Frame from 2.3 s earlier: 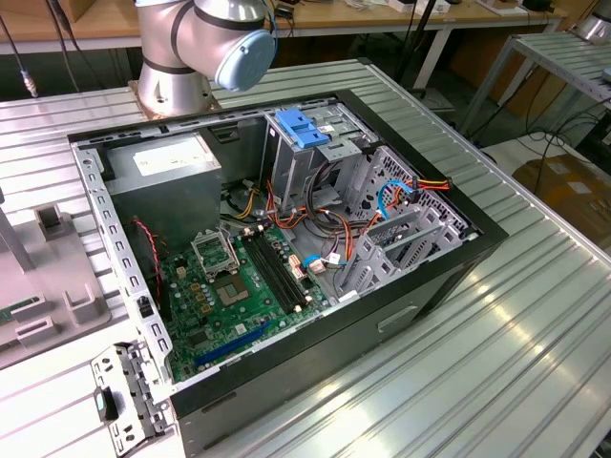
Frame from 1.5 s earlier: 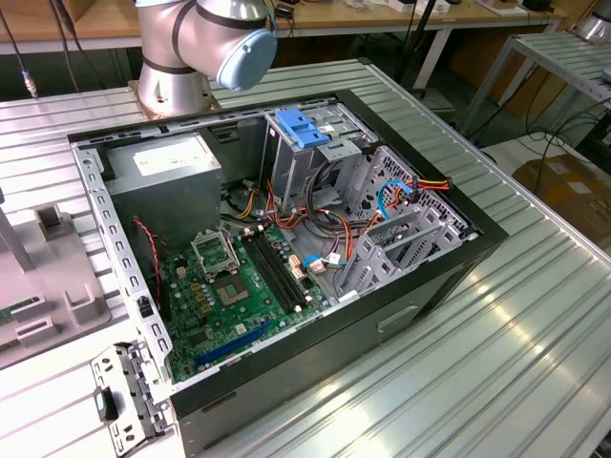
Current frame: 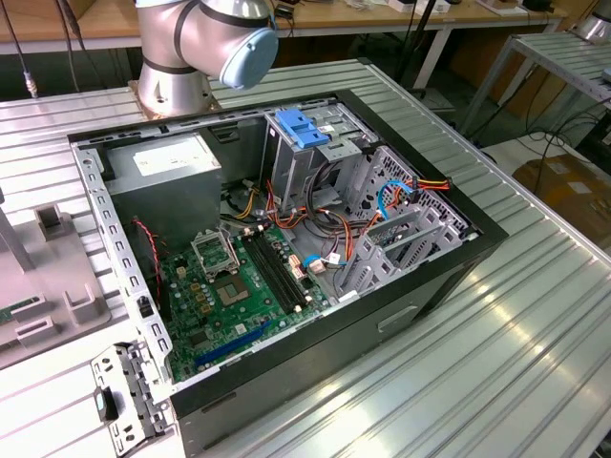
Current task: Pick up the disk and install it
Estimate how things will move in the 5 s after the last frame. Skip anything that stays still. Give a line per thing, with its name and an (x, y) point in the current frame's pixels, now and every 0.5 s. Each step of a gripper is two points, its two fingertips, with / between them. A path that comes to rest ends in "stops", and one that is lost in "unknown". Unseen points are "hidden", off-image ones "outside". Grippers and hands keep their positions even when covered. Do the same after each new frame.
hard disk in blue caddy: hidden (4, 86) (6, 78) (10, 65) (14, 63) (19, 61) (23, 58) (28, 56) (34, 55) (40, 54) (46, 54)

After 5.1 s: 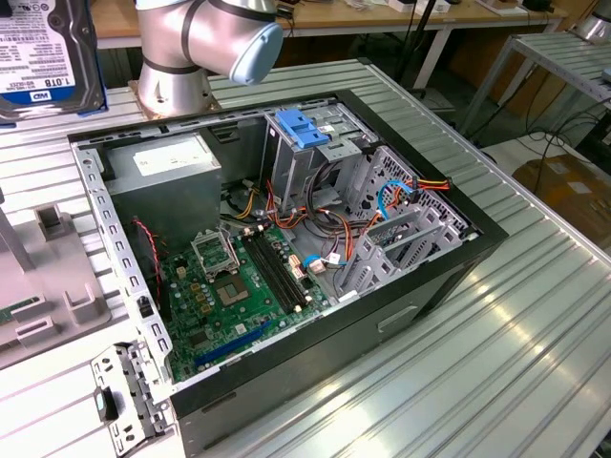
hard disk in blue caddy: (48, 54) (52, 54) (57, 53) (63, 52) (72, 51) (84, 51) (95, 51) (104, 51) (114, 51) (125, 51) (137, 51)
gripper: outside (6, 10)/(10, 23) (20, 12)/(26, 25) (34, 13)/(40, 27) (45, 15)/(52, 28) (62, 16)/(70, 29) (76, 18)/(83, 31) (88, 19)/(96, 31) (98, 20)/(107, 32) (109, 21)/(118, 33) (120, 22)/(129, 34)

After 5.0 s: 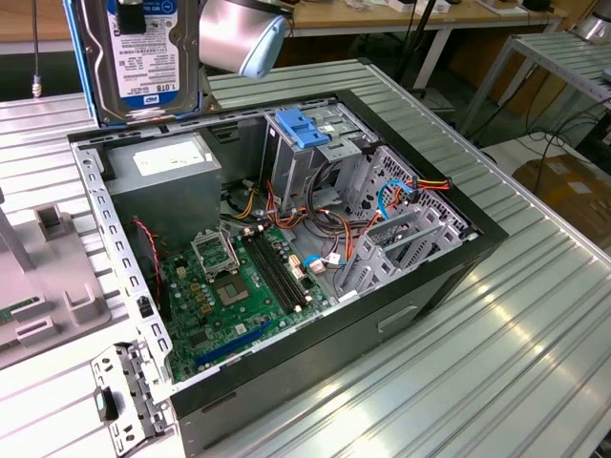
hard disk in blue caddy: (137, 51) (146, 51) (156, 51) (166, 51) (177, 51) (187, 51) (195, 51) (203, 52) (210, 52) (218, 53) (227, 60)
gripper: (120, 22)/(129, 34) (133, 22)/(143, 35) (142, 23)/(152, 35) (154, 24)/(164, 36) (164, 25)/(175, 37) (175, 26)/(185, 37) (183, 27)/(194, 38) (191, 27)/(202, 39) (199, 28)/(210, 39) (207, 30)/(218, 41) (214, 37)/(225, 49)

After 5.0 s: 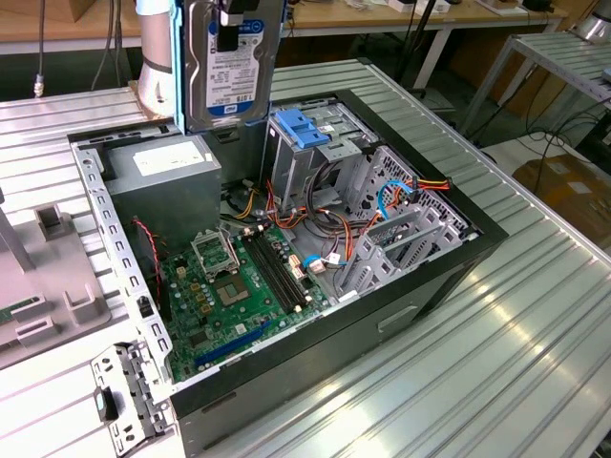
hard disk in blue caddy: (227, 60) (225, 59) (224, 59) (225, 60) (230, 67) (234, 71) (237, 75) (241, 78) (244, 81) (248, 86) (251, 91)
gripper: (214, 37)/(225, 49) (214, 40)/(225, 53) (210, 35)/(221, 50) (212, 39)/(223, 54) (218, 47)/(229, 63) (222, 51)/(232, 67) (225, 55)/(236, 71) (228, 58)/(239, 75) (231, 62)/(243, 79) (236, 67)/(247, 85) (239, 72)/(251, 90)

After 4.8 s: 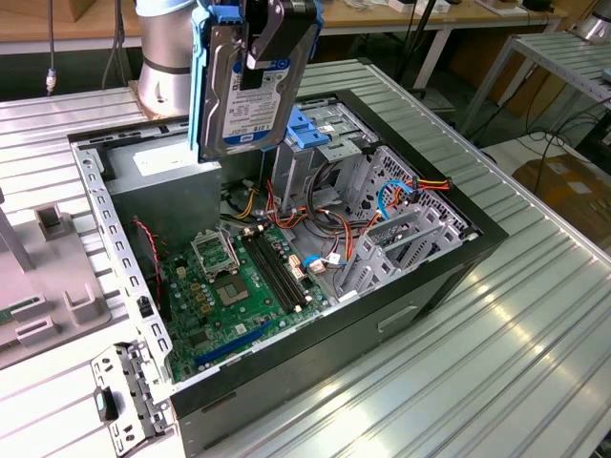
hard disk in blue caddy: (250, 89) (253, 94) (256, 98) (260, 103) (264, 108) (269, 116) (274, 124) (278, 130) (282, 136) (286, 142) (290, 148)
gripper: (238, 70)/(250, 88) (241, 74)/(253, 92) (244, 79)/(257, 97) (247, 83)/(260, 102) (251, 88)/(263, 107) (256, 96)/(269, 115) (261, 104)/(274, 124) (266, 111)/(280, 132) (269, 117)/(283, 137) (273, 123)/(287, 144) (278, 129)/(292, 151)

